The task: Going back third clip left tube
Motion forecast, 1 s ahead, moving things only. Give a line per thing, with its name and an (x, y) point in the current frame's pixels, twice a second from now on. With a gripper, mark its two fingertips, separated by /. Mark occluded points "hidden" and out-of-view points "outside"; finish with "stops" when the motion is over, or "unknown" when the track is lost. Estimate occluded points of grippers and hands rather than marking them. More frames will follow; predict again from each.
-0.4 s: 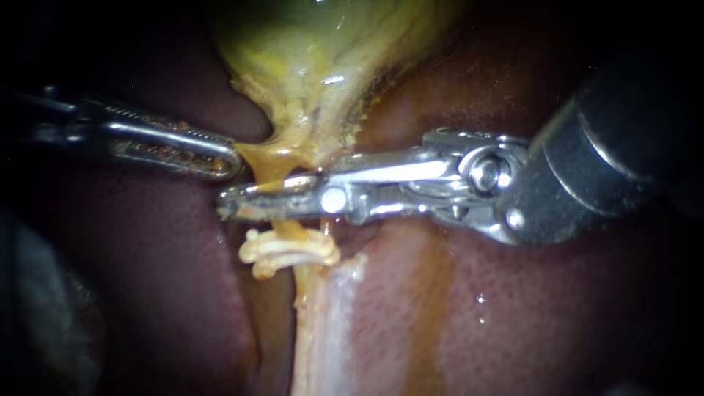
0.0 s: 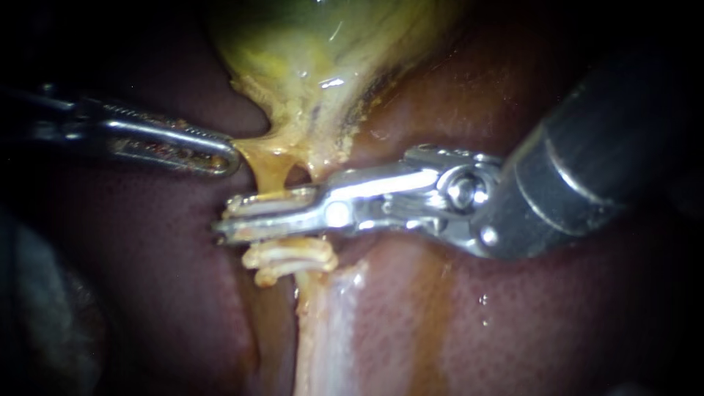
right gripper: (225, 211)/(216, 238) (262, 180)/(250, 234) (372, 191)/(371, 261)

